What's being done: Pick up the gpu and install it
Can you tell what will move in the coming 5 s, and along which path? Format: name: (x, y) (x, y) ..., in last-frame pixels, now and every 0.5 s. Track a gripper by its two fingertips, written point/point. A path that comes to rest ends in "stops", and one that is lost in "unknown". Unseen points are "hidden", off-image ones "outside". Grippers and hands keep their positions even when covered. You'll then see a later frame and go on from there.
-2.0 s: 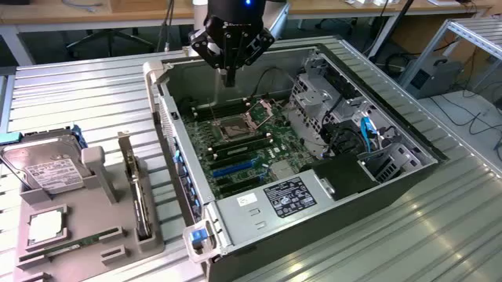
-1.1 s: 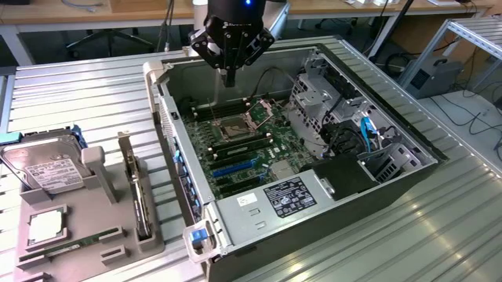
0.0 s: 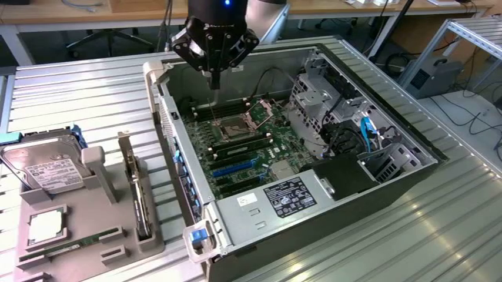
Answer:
black two-finger gripper: (213, 89)/(217, 89) (196, 93)/(201, 92) (180, 95)/(185, 94) (163, 98)/(168, 97) (145, 101)/(151, 100) (133, 103)/(140, 102) (125, 104)/(131, 103) (117, 105)/(123, 104) (108, 107)/(115, 106) (104, 111)/(111, 110) (105, 119)/(113, 118)

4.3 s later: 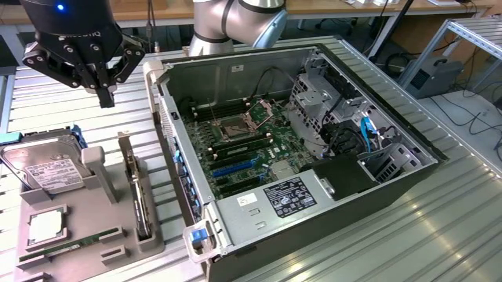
black two-finger gripper: (104, 107)/(111, 107) (105, 116)/(112, 115) (106, 124)/(114, 123) (108, 132)/(115, 131) (109, 139)/(117, 138) (109, 144)/(117, 144) (110, 150)/(118, 149) (108, 153)/(122, 150) (103, 154)/(127, 149) (99, 155)/(132, 148) (99, 157)/(134, 151)

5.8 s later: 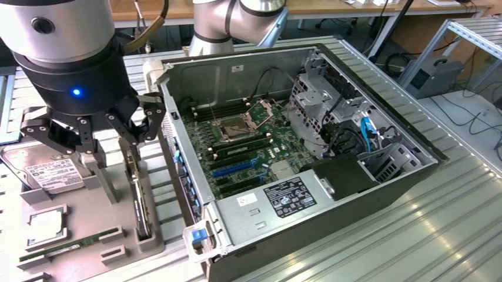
black two-finger gripper: (103, 167)/(137, 160) (105, 170)/(139, 163) (106, 174)/(140, 167) (108, 179)/(141, 171) (109, 183)/(142, 176) (110, 188)/(143, 180) (112, 193)/(145, 185) (115, 197)/(146, 189) (117, 201)/(148, 193) (120, 205)/(150, 198) (122, 206)/(150, 199)

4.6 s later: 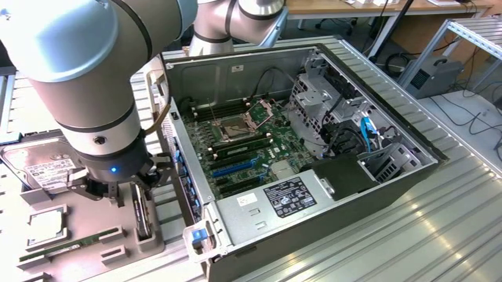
black two-finger gripper: (121, 206)/(150, 199) (122, 206)/(151, 199) (123, 207)/(151, 200) (124, 207)/(152, 200) (125, 207)/(151, 201) (128, 207)/(149, 202) (130, 206)/(146, 202) stops

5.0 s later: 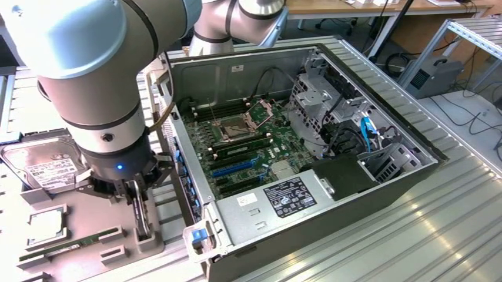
graphics card with metal bracket: (136, 192) (133, 185) (130, 178) (127, 171) (123, 161) (120, 151) (116, 142) (111, 130) (107, 119) (105, 113) (108, 111)
black two-finger gripper: (130, 204)/(145, 200) (126, 196)/(142, 192) (123, 188)/(140, 184) (119, 180)/(137, 176) (115, 170)/(134, 166) (110, 160)/(131, 156) (105, 150)/(128, 145) (99, 137)/(124, 132) (93, 123)/(120, 119) (89, 116)/(117, 112) (93, 114)/(121, 110)

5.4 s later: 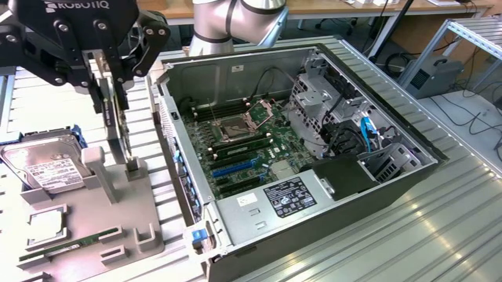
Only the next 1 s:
graphics card with metal bracket: (111, 110) (135, 106) (161, 101)
black two-finger gripper: (97, 113)/(125, 109) (122, 108)/(146, 105) (148, 104)/(172, 100)

